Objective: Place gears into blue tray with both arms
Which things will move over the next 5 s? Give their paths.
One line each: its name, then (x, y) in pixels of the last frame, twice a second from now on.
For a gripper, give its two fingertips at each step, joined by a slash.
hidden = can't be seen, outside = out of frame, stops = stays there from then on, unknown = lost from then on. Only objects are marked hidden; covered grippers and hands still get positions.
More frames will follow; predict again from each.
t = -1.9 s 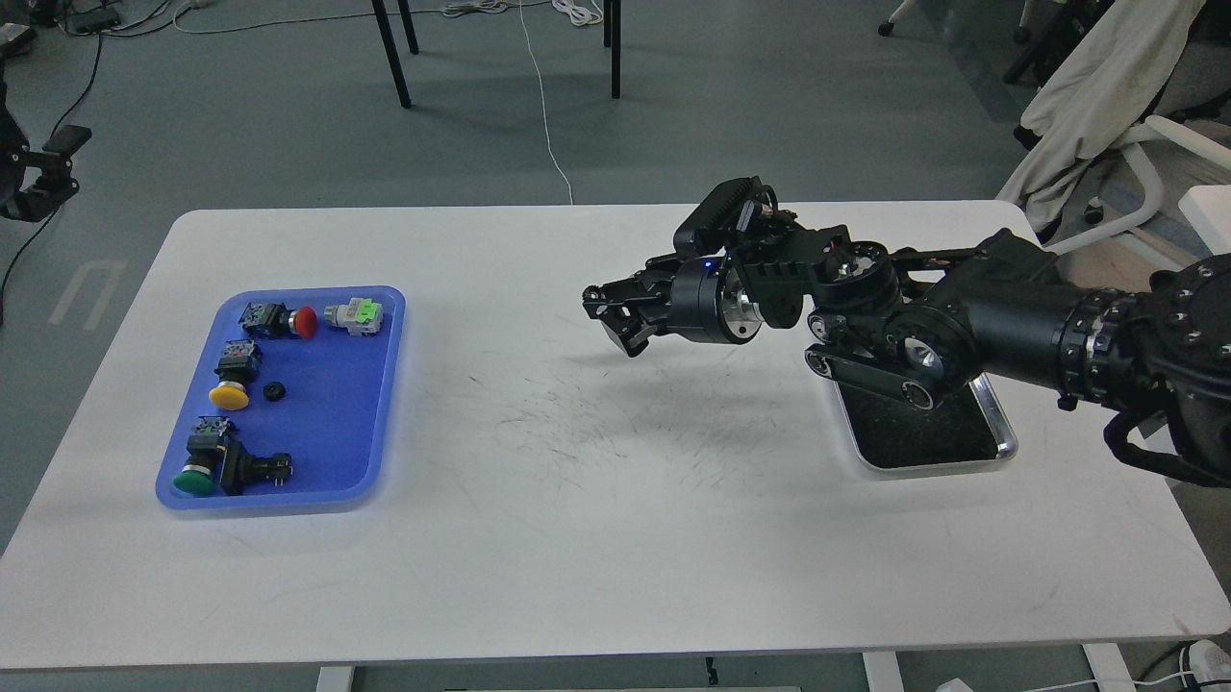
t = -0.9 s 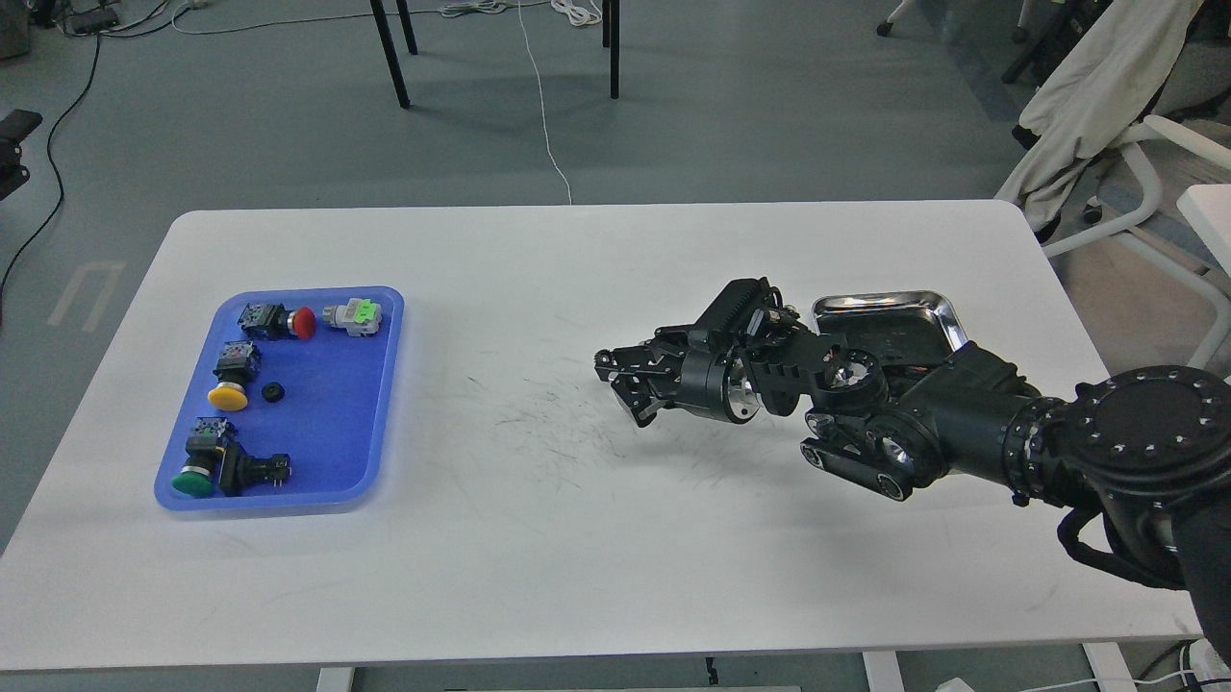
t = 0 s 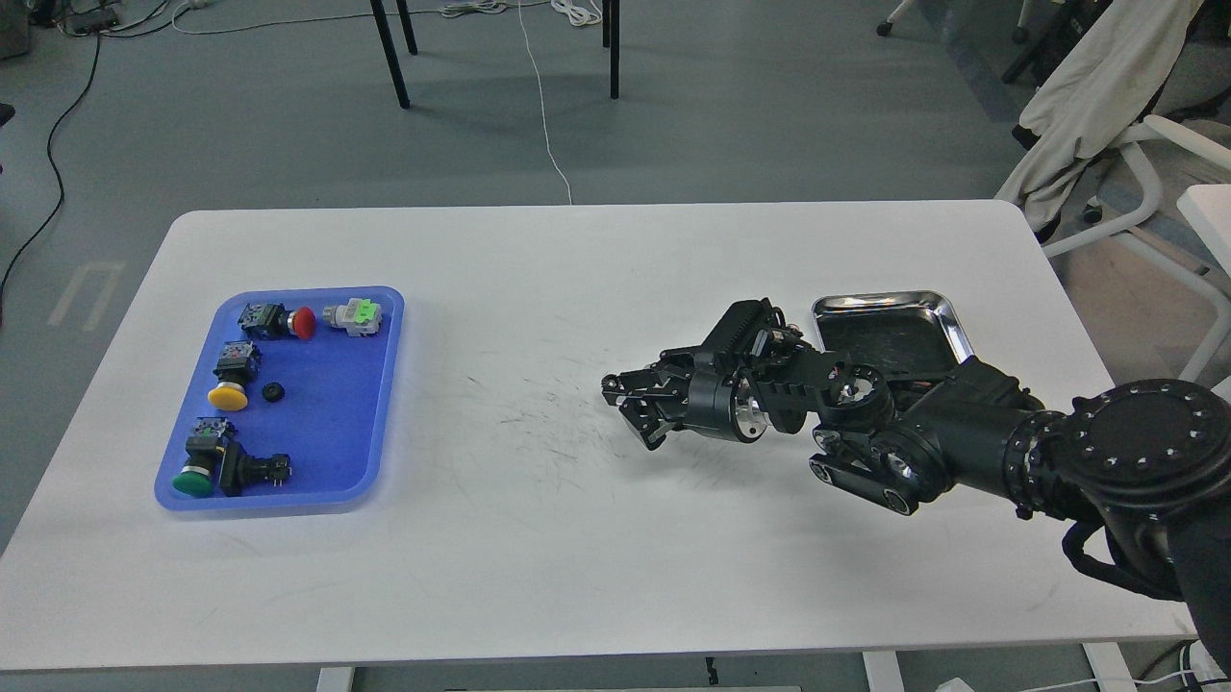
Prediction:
small black gear: (610, 384) (587, 396) (589, 409) (589, 409) (589, 409) (589, 409) (589, 409) (589, 409) hidden hidden hidden
robot's left gripper: outside/(1, 103) outside outside/(5, 111) outside/(46, 105) (211, 75)/(215, 148) (359, 225)/(333, 264) (495, 348)/(453, 323) (595, 381)/(554, 337) (641, 371)/(600, 334) (639, 407)/(603, 358) (613, 414)/(584, 369)
robot's right gripper: (617, 397)/(624, 389) (621, 397)/(644, 372) (592, 312)/(638, 288) (723, 129)/(771, 154) (954, 41)/(971, 102) (1071, 94)/(1059, 165) (1118, 130)/(1094, 203) (1158, 130)/(1126, 203) (1165, 134)/(1132, 208) (1164, 140)/(1132, 213) (1170, 142)/(1139, 215)

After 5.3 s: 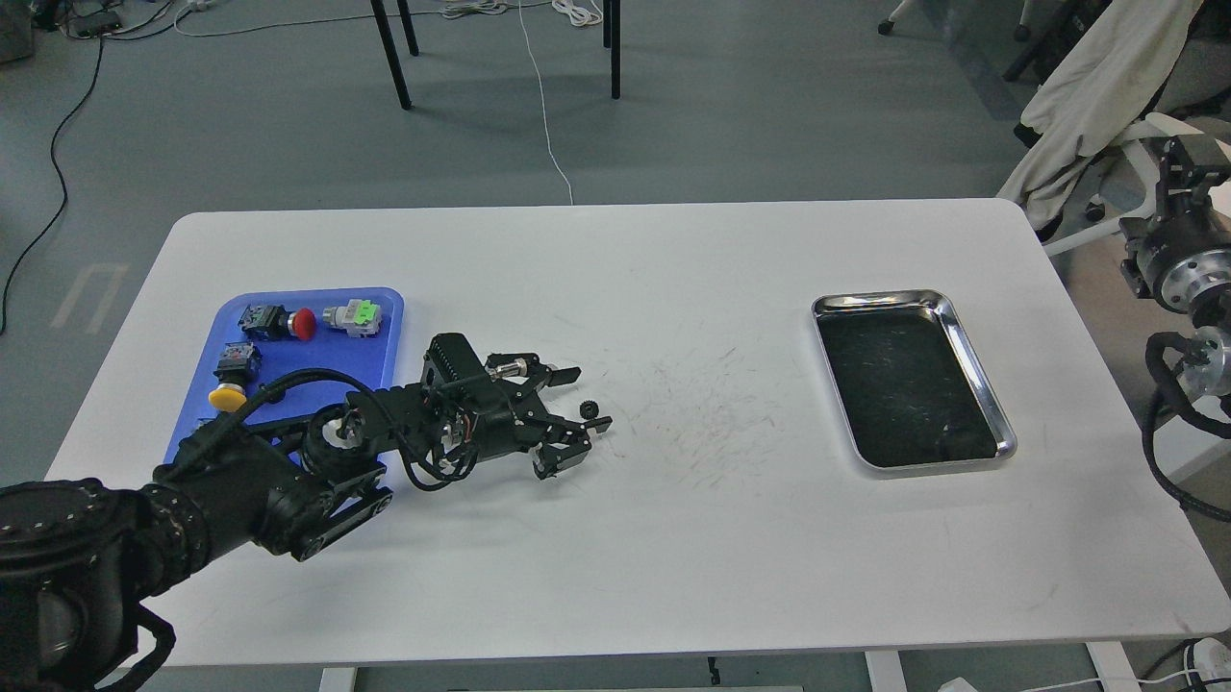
small black gear: (589, 409) (589, 409) (587, 409) (569, 393) (466, 328) (317, 360) (318, 378) (330, 373) stops
robot's left gripper: (611, 422)/(585, 381) (612, 425)/(591, 393) (606, 425)/(597, 411) (581, 406)/(578, 402) (476, 294)/(473, 290) (327, 368)/(324, 365) (338, 374)/(334, 370) (346, 374)/(338, 367) (345, 372)/(318, 350) (306, 287)/(251, 268) (94, 149)/(50, 186)
robot's right gripper: (1166, 145)/(1136, 217) (1162, 150)/(1133, 223) (1158, 160)/(1129, 232) (1156, 169)/(1128, 240) (1146, 184)/(1120, 254) stops

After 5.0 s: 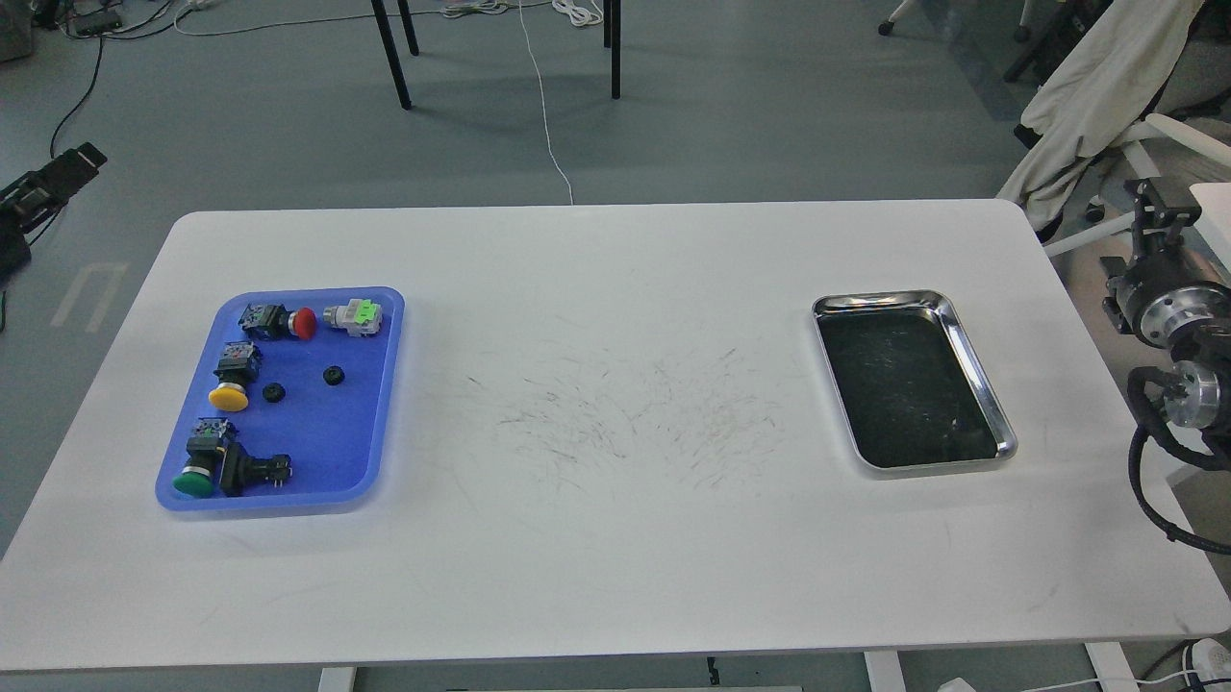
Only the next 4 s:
robot's left gripper: (89, 148)/(46, 187) outside outside (81, 70)/(147, 151) (134, 82)/(196, 162) (150, 109)/(203, 188) (122, 94)/(179, 175) (73, 78)/(146, 158) (52, 77)/(138, 151)
robot's right gripper: (1140, 187)/(1115, 257) (1156, 189)/(1122, 259) (1180, 183)/(1128, 254) (1113, 141)/(1054, 215) (1089, 150)/(1035, 224) (1061, 163)/(1015, 238) (1061, 150)/(1015, 227) (1059, 133)/(1006, 209) (1054, 121)/(991, 193)

